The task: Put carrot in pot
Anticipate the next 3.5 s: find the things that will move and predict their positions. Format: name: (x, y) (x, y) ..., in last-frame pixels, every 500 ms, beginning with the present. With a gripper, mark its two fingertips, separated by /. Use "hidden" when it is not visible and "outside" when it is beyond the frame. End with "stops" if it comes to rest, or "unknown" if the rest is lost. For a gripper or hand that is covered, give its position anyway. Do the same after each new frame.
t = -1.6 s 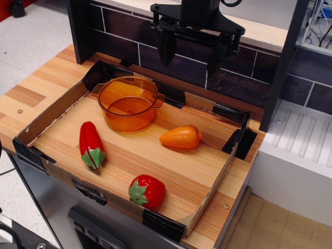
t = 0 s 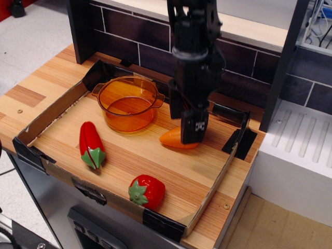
orange toy carrot: (182, 137) (182, 138) (181, 132) (180, 117) (148, 80) (138, 87) (128, 93) (120, 99)
black robot gripper: (175, 118)/(190, 143) (180, 127)/(192, 151) (183, 126)/(194, 149) (184, 111)/(197, 133) (150, 74)/(167, 94) (139, 70)/(159, 91) (128, 66)/(151, 87) (119, 63)/(145, 84)

